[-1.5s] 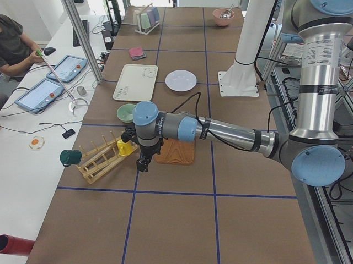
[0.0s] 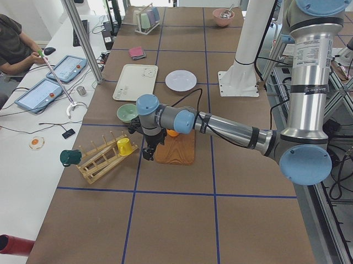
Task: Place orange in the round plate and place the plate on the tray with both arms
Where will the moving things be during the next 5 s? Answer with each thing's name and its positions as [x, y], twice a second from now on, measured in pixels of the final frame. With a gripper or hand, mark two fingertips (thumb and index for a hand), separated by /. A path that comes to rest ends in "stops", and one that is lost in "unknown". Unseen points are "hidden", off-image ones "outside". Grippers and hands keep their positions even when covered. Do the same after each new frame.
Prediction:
orange: [173, 130] [173, 130] [173, 130] [173, 130] [173, 130] [173, 130] [173, 130] [173, 130] [176, 115] [179, 99] [181, 85]
robot's left gripper: [151, 160]/[162, 146] [157, 137]/[166, 126] [165, 131]/[174, 121] [167, 131]/[176, 122] [166, 134]/[175, 125] [168, 131]/[177, 122] [168, 133]/[177, 124] [168, 135]/[177, 125] [170, 135]/[178, 126] [171, 120]/[177, 112] [181, 88]/[183, 80]

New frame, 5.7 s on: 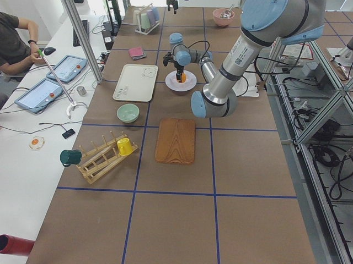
human hand on the left: [40, 54]/[44, 60] [35, 58]/[38, 64] [30, 63]/[33, 68] [25, 67]/[27, 71] [24, 64]/[25, 69] [21, 62]/[23, 68] [17, 60]/[21, 66] [17, 57]/[21, 64] [25, 53]/[29, 59] [34, 49]/[36, 54] [40, 45]/[42, 50]
human hand on the right: [34, 52]/[38, 56] [36, 51]/[40, 55] [39, 50]/[42, 53] [42, 48]/[45, 52] [42, 46]/[45, 50] [43, 46]/[45, 49] [43, 45]/[46, 49] [44, 45]/[46, 48] stops
robot's left gripper: [180, 82]/[182, 76] [181, 84]/[183, 78] [176, 84]/[179, 76] [171, 90]/[175, 81] [161, 104]/[168, 94] [159, 107]/[166, 97] stops
robot's right gripper: [176, 13]/[170, 10] [176, 15]/[170, 12] [176, 18]/[171, 15] [175, 29]/[172, 26] [175, 45]/[176, 45] [178, 52]/[182, 57] [184, 58]/[188, 64] [185, 61]/[189, 67] [185, 65]/[188, 71] [184, 69]/[187, 72] [184, 70]/[186, 73]

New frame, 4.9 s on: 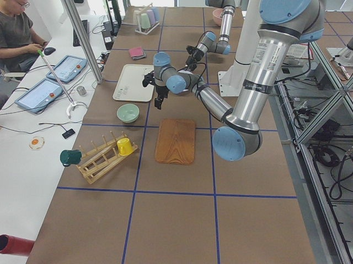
white round plate: [181, 80] [180, 80] [180, 80] [167, 78] [152, 75] [138, 72] [138, 75] [139, 77] stops
robot's right gripper: [184, 69]/[186, 73] [184, 70]/[186, 72] [183, 70]/[183, 70] [173, 63]/[173, 63] [153, 59]/[154, 59] [145, 63]/[146, 63] [146, 66]/[146, 66] [150, 69]/[150, 69] [150, 68]/[151, 70] [147, 67]/[151, 70] [146, 65]/[150, 69]

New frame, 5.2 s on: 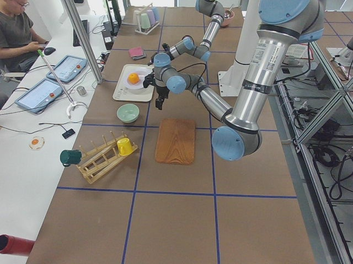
robot's left gripper: [160, 109]/[166, 99] [160, 109]/[166, 99] [158, 116]/[166, 106] [152, 128]/[162, 118] [144, 143]/[157, 134] [138, 156]/[153, 146] [135, 169]/[150, 157] [137, 175]/[151, 162] [138, 179]/[152, 165] [143, 179]/[155, 164] [145, 177]/[156, 162]
robot's right gripper: [149, 62]/[153, 67] [163, 54]/[169, 62] [171, 49]/[174, 52] [170, 42]/[171, 41] [173, 33]/[171, 28] [175, 16]/[171, 11] [179, 8]/[174, 3] [180, 9]/[175, 6] [182, 10]/[178, 7] [184, 10]/[180, 7] [184, 7]/[180, 4]

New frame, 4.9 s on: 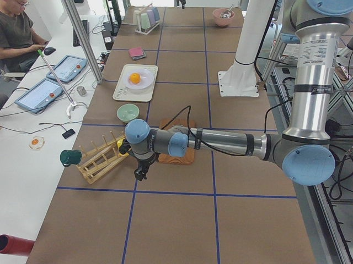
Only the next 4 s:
robot's left gripper: [145, 177]/[156, 162] [144, 178]/[156, 163] [142, 184]/[156, 169] [148, 190]/[157, 172] [151, 187]/[155, 168] [150, 186]/[155, 167] [148, 184]/[153, 166] [145, 181]/[151, 163] [145, 180]/[151, 161]
robot's right gripper: [184, 8]/[179, 6] [185, 2]/outside outside outside stops

